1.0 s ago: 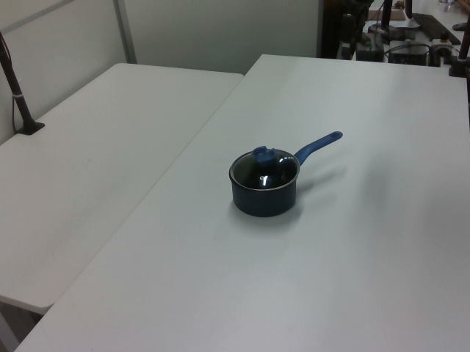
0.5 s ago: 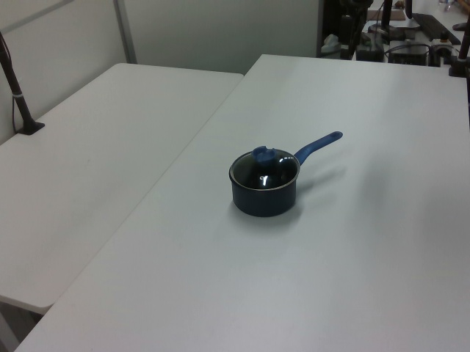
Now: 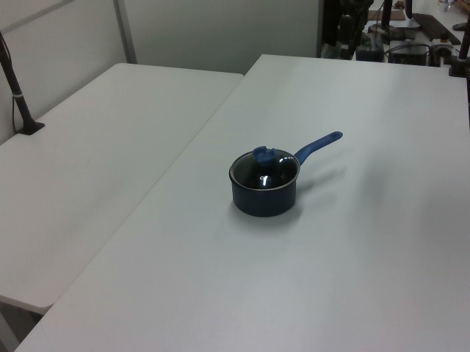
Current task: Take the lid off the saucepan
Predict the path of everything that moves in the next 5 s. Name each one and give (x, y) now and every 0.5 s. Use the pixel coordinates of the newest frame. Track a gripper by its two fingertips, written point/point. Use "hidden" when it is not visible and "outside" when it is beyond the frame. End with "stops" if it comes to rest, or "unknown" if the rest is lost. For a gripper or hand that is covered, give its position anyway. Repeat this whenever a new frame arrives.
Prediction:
glass lid with blue knob: (264, 167) (264, 167) (264, 167) (264, 167) (264, 167) (265, 168) (272, 153) (283, 122) (299, 117) (307, 131) (309, 133)
gripper: (356, 47)/(345, 59) (323, 69)/(313, 82) (271, 124)/(255, 138) (265, 142)/(251, 159) (263, 148)/(254, 162) (262, 150)/(255, 164) (268, 135)/(261, 148) (286, 103)/(276, 113) (299, 103)/(289, 111) (310, 117)/(301, 125) (314, 111)/(299, 125)

